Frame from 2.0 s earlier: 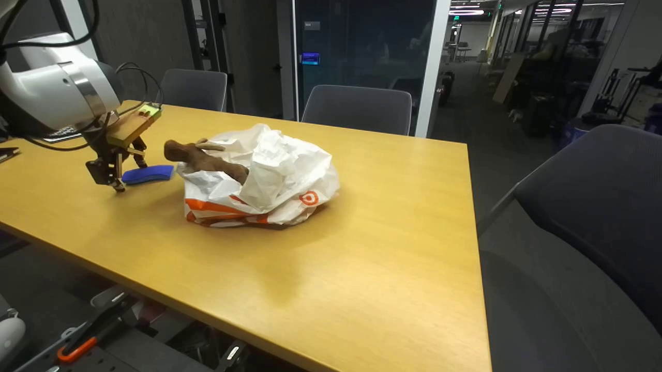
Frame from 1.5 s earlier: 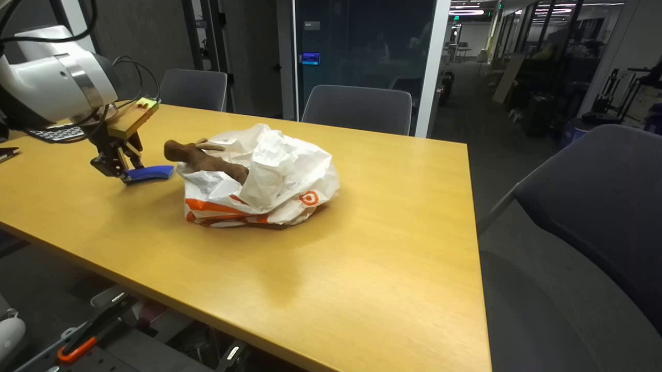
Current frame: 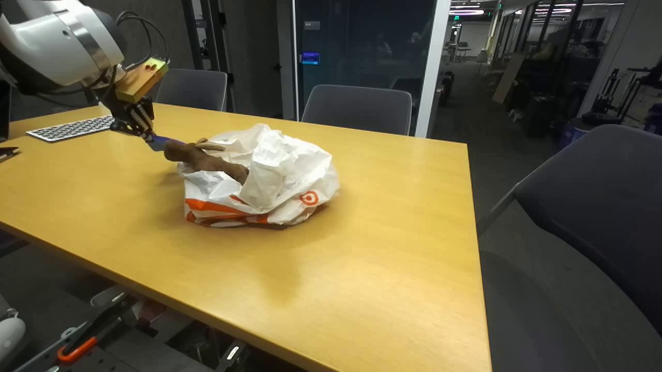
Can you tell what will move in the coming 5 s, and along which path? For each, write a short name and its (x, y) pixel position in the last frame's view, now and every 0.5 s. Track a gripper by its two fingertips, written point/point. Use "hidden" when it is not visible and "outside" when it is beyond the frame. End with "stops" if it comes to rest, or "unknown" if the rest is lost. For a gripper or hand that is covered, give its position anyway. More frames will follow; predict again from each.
blue curved block: (165, 145) (202, 103) (235, 94) (243, 135) (237, 156) (237, 160) (236, 163) stops
gripper: (153, 137)/(151, 140) (176, 76)/(174, 79) (224, 82)/(221, 85) (236, 127)/(232, 129) (232, 141)/(228, 144) (236, 138)/(217, 149) (227, 109)/(189, 124) (172, 131)/(123, 129) (148, 158)/(93, 153) (157, 173)/(107, 175) (190, 170)/(146, 183)

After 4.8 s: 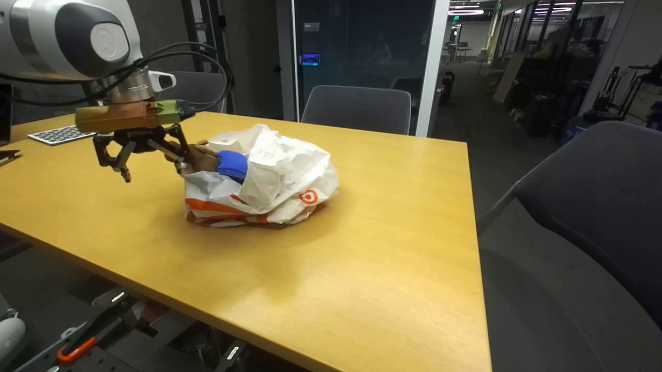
white plastic shopping bag: (260, 178) (262, 178) (266, 178) (266, 178) (266, 177) (256, 172) (244, 159) (232, 154) (223, 162) (220, 164) (218, 165)
brown plush toy: (208, 162) (211, 162) (215, 162) (214, 162) (215, 161) (214, 153) (224, 137) (218, 129) (194, 137) (193, 138) (186, 138)
gripper: (177, 172)/(131, 180) (200, 170)/(159, 186) (195, 180)/(169, 191) (189, 180)/(188, 181) (192, 178)/(191, 178) (173, 163)/(173, 164) (169, 90)/(168, 90) (176, 88)/(175, 89) (158, 127)/(157, 127) (162, 126)/(141, 130) (182, 82)/(135, 96)

